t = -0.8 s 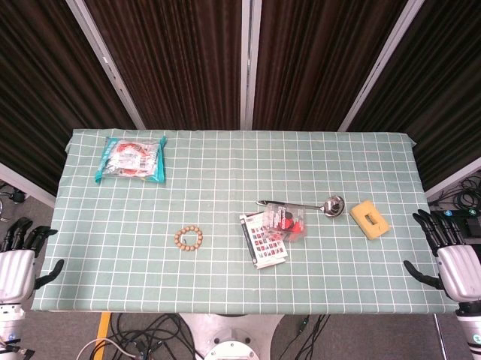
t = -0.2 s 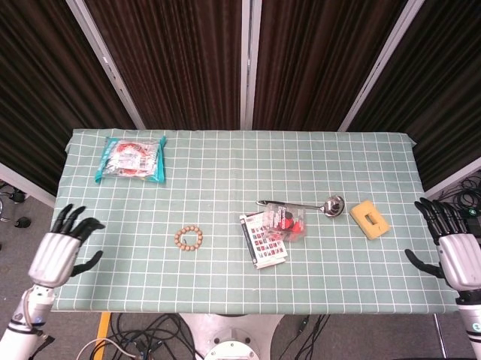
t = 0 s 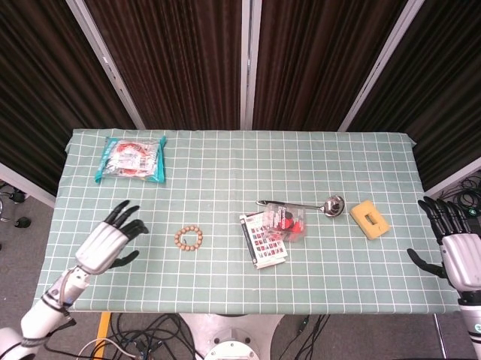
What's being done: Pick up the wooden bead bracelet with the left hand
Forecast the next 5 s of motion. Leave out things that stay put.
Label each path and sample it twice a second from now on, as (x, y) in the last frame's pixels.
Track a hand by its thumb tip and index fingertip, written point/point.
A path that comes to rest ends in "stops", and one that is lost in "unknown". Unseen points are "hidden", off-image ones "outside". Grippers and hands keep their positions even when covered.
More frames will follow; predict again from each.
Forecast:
wooden bead bracelet: (189, 238) (189, 238) (189, 238) (188, 239) (188, 243) (190, 246) (189, 240) (186, 232) (183, 233) (182, 231) (189, 233)
left hand: (138, 252)/(148, 232) (166, 249)/(178, 234) (183, 246)/(194, 235) (184, 246)/(193, 237) (186, 248)/(191, 241) (188, 247)/(192, 242) (186, 238)/(190, 243) (181, 228)/(179, 245) (180, 227)/(174, 244) (178, 227)/(177, 247) (182, 233)/(188, 247)
right hand: (408, 250)/(418, 201) (410, 251)/(422, 202) (411, 252)/(424, 203) (411, 253)/(426, 204) (413, 254)/(428, 204) (415, 255)/(432, 204) (420, 252)/(439, 201) (425, 247)/(446, 195) stops

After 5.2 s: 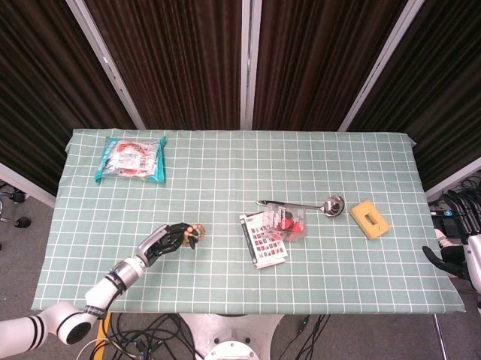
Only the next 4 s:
wooden bead bracelet: (193, 235) (190, 231) (190, 231) (192, 232) (192, 235) (189, 227) (186, 221) (189, 231) (189, 231)
left hand: (183, 236)/(193, 247) (183, 228)/(189, 247) (186, 236)/(187, 248) (184, 235)/(186, 249) (185, 238)/(189, 250) (179, 235)/(194, 243) (177, 227)/(189, 228) (159, 232)/(161, 206) (72, 235)/(68, 211)
right hand: (422, 247)/(443, 195) (422, 247)/(441, 195) (422, 247)/(443, 196) (425, 248)/(446, 197) (426, 249)/(447, 198) (426, 249)/(447, 197) (425, 249)/(446, 197) (424, 251)/(444, 200) (415, 259)/(429, 209)

